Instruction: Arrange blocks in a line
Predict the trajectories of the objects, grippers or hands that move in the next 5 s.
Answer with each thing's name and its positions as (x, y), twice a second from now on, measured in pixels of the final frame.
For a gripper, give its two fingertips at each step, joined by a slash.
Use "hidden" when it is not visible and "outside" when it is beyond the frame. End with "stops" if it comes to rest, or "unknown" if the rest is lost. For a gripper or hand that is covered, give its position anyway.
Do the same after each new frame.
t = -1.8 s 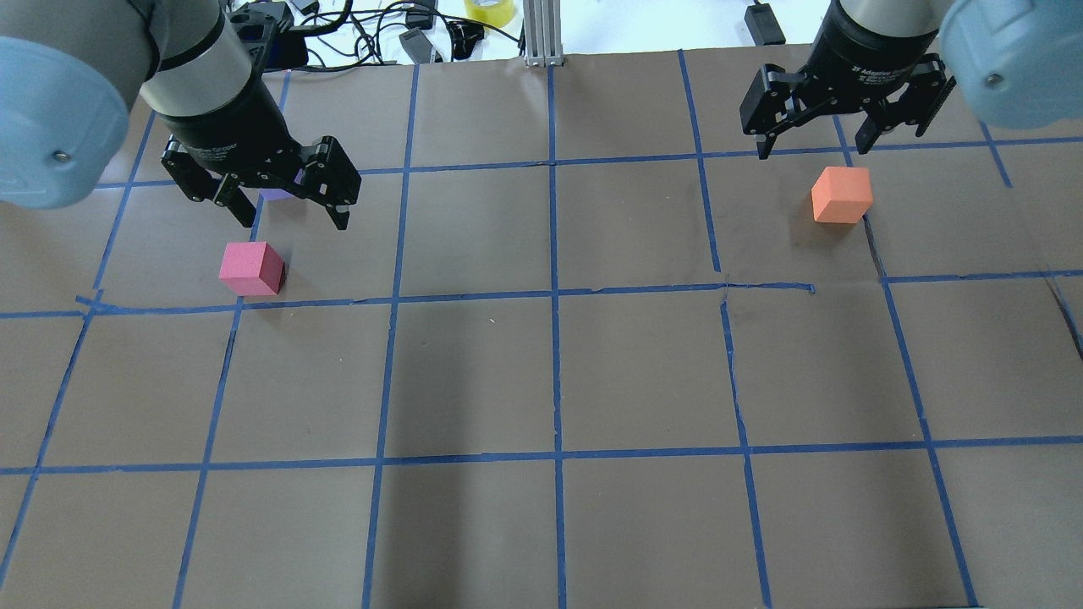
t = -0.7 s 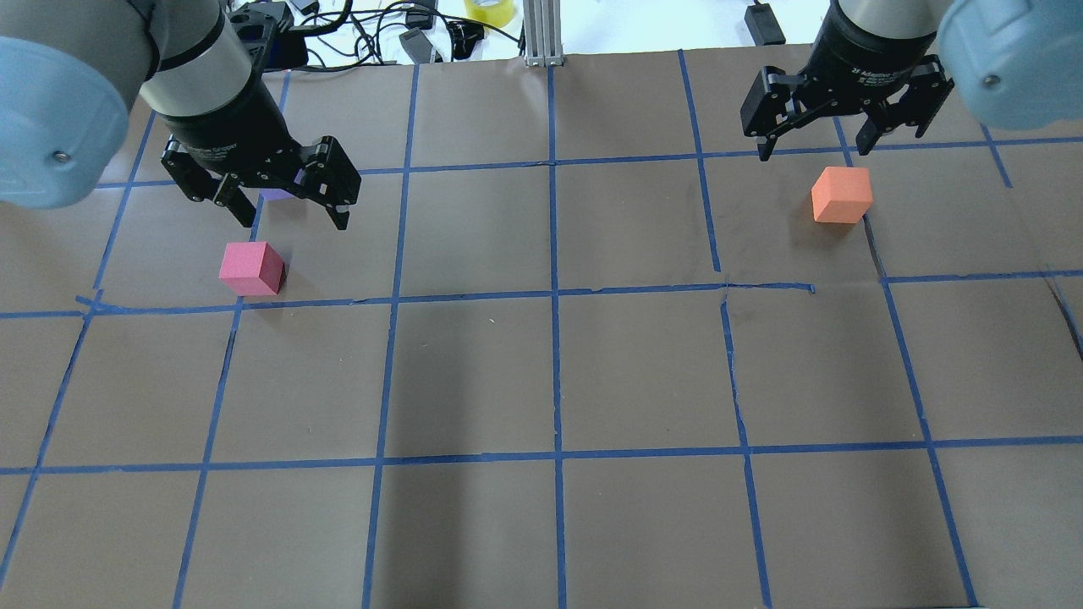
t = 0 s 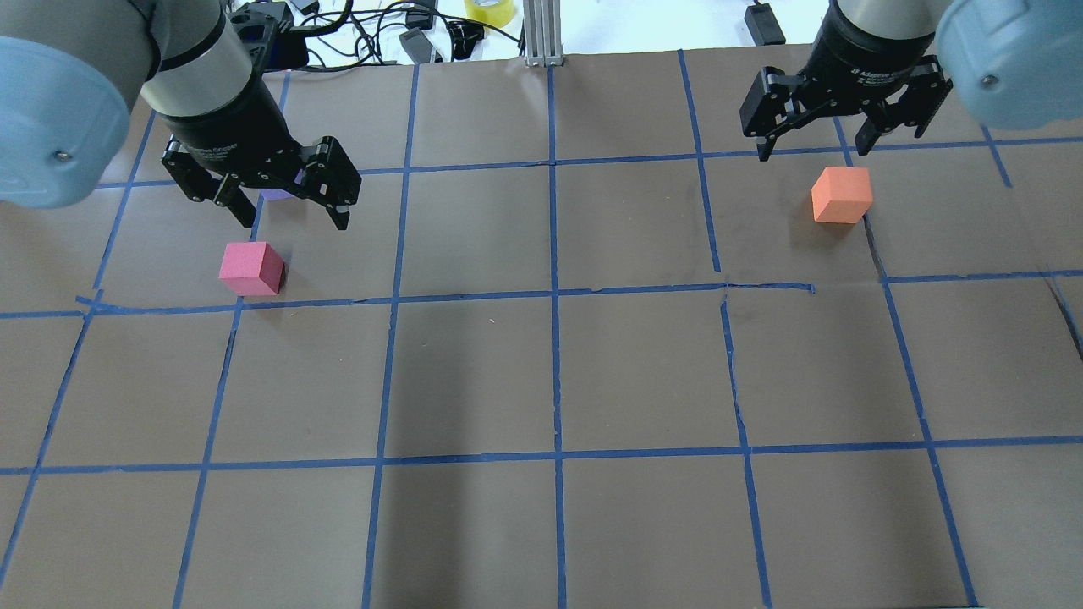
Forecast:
orange cube: (841, 195) (841, 195) (841, 195) (841, 195) (841, 195) (841, 194) (841, 192) (768, 184) (637, 190) (554, 194) (528, 197)
robot's right gripper: (767, 152)/(857, 147) (803, 119)/(884, 120) (816, 127)/(880, 131) (814, 153)/(875, 157) (817, 167)/(876, 169) (815, 182)/(871, 184) (824, 191)/(861, 192) (761, 178)/(798, 176) (617, 187)/(653, 180) (526, 192)/(562, 187) (510, 191)/(545, 189)

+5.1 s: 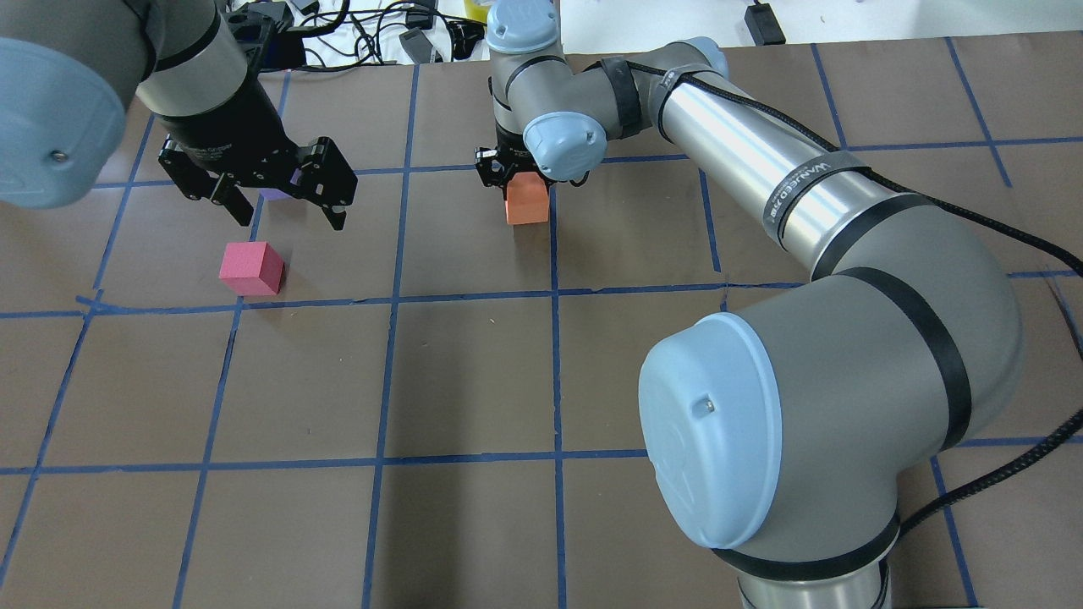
robot's left gripper: (255, 221)/(339, 224) (251, 220)/(336, 222) (240, 201)/(326, 203) (224, 190)/(308, 188) (229, 189)/(311, 186) (306, 180)/(379, 171) (421, 169)/(485, 161) (485, 173)/(542, 163) (499, 195)/(553, 182) (504, 206)/(556, 193) (513, 209)/(545, 201)
robot's right gripper: (511, 194)/(546, 192) (515, 204)/(550, 202) (517, 207)/(552, 206) (509, 207)/(560, 203) (527, 169)/(587, 166) (615, 129)/(688, 133) (697, 124)/(784, 134) (717, 91)/(813, 104) (717, 88)/(815, 102) (716, 112)/(811, 124) (714, 121)/(808, 133)

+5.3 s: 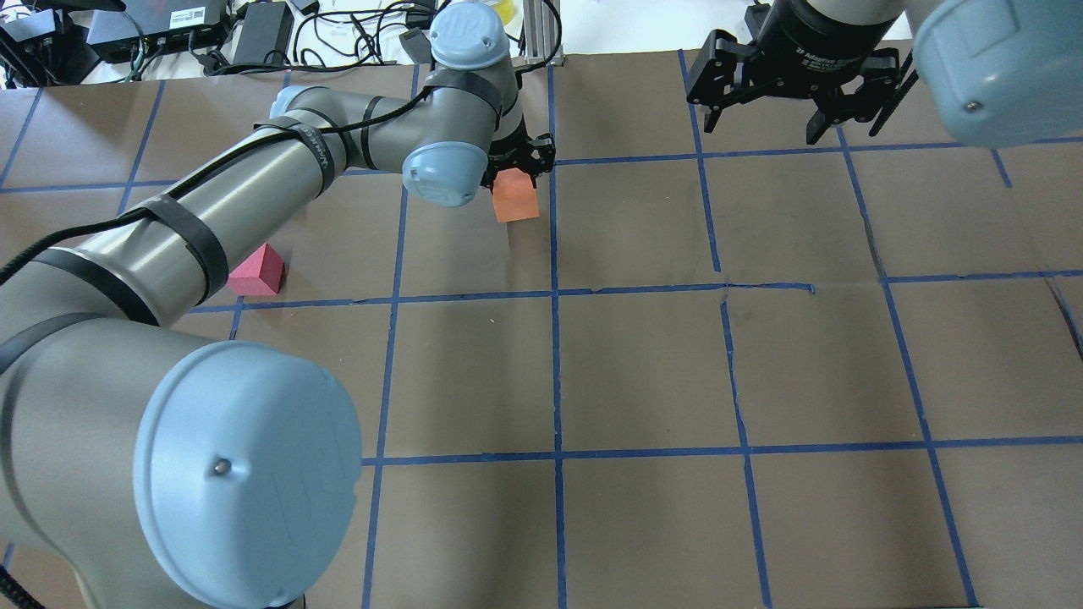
orange cube: (514, 196) (401, 165) (286, 161) (255, 192) (252, 205) (256, 213) (260, 219) (263, 224) stops
robot's left gripper: (496, 192)/(528, 184) (380, 158)/(414, 152) (269, 159)/(304, 155) (241, 191)/(276, 187) (239, 203)/(273, 199) (246, 211)/(279, 208) (248, 216)/(281, 214) (251, 224)/(284, 222) (245, 223)/(287, 220) (233, 209)/(280, 207) (248, 171)/(301, 172)

